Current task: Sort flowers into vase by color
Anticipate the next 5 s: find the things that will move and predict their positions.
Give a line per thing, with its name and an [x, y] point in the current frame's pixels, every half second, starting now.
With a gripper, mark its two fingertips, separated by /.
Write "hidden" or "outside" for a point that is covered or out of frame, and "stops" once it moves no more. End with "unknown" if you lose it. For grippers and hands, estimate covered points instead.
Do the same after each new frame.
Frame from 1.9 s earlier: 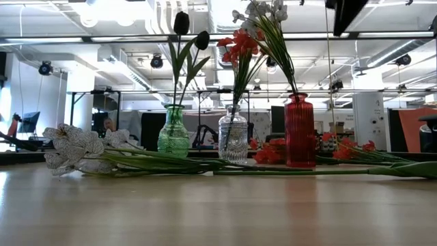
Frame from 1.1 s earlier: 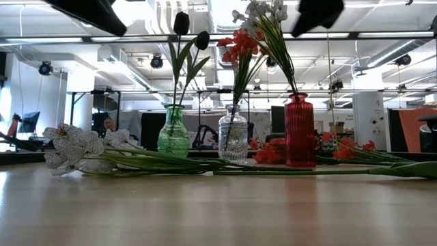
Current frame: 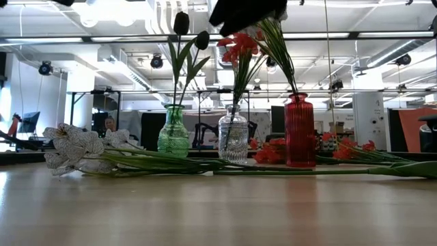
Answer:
large white flower bunch: [130, 156] [130, 156] [130, 156] [130, 156] [130, 156] [130, 156] [131, 156] [138, 155] [141, 139] [157, 92] [186, 30]
robot's left gripper: outside [91, 4]/outside outside outside outside outside outside outside outside outside outside
robot's right gripper: [214, 25]/[222, 35] [233, 17]/[240, 26] [227, 49]/[233, 51] [215, 69]/[222, 69] [197, 79]/[207, 80] [175, 152]/[188, 141] [171, 168]/[186, 160] [176, 165]/[182, 162] [174, 152]/[175, 152] [167, 86]/[168, 86] [169, 14]/[169, 14]

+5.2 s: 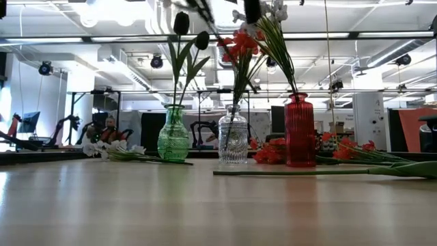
large white flower bunch: [198, 5] [254, 20] [268, 19] [282, 18] [294, 20] [300, 22] [303, 24] [302, 24] [300, 24] [297, 24] [292, 24]

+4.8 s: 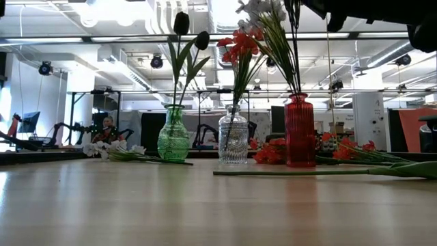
large white flower bunch: [294, 24] [290, 24] [284, 26] [282, 28] [281, 29] [280, 29] [278, 29] [277, 30] [276, 31] [277, 32] [280, 34]
robot's right gripper: outside outside [281, 15]/[281, 15] [280, 18]/[280, 19] [278, 27]/[279, 27] [278, 27]/[279, 28] [275, 18]/[278, 25] [264, 19]/[269, 28] [259, 21]/[265, 29] [261, 28]/[269, 36] [262, 30]/[270, 38]

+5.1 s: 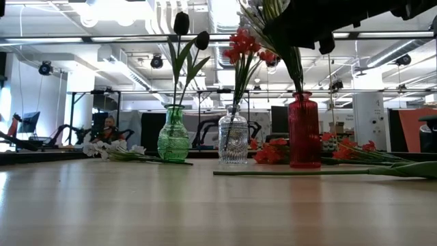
robot's right gripper: [262, 34]/[271, 42] [266, 40]/[275, 48] [271, 40]/[281, 48] [273, 38]/[284, 49] [271, 20]/[283, 30] [277, 26]/[289, 35] [286, 14]/[296, 28] [294, 6]/[304, 20] [320, 10]/[330, 25] [355, 44]/[366, 55] [385, 51]/[394, 58]

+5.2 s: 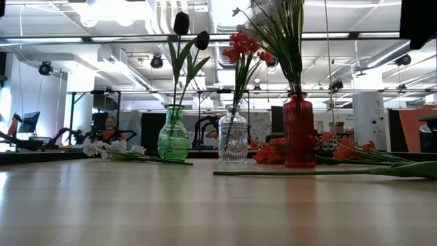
robot's left gripper: outside outside outside [106, 6]/outside [190, 44]/[186, 43] [261, 91]/[262, 92] [304, 141]/[316, 149] [320, 161]/[333, 173] [321, 171]/[328, 176] [321, 177]/[321, 177] [320, 174]/[320, 174]
robot's right gripper: [407, 38]/[416, 47] [400, 6]/[403, 26] [392, 21]/[392, 36] [422, 38]/[411, 51] [424, 31]/[409, 45] [423, 29]/[405, 43] [414, 25]/[397, 40] [413, 22]/[396, 39] [411, 21]/[395, 38] [408, 19]/[393, 37] [407, 1]/[390, 22]

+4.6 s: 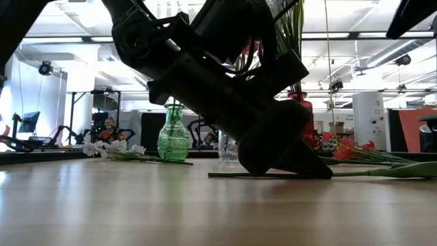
dark tulip with long green stem: [374, 172] [358, 159] [301, 86] [221, 14] [146, 18] [124, 11] [120, 7] [119, 7] hidden hidden hidden
robot's left gripper: [322, 176]/[322, 176] [309, 171]/[309, 171] [254, 104]/[254, 104] [184, 16]/[184, 16] outside outside outside outside outside outside [166, 45]/[133, 8]
robot's right gripper: [408, 19]/[392, 36] outside/[389, 11] outside outside outside outside outside outside outside outside outside

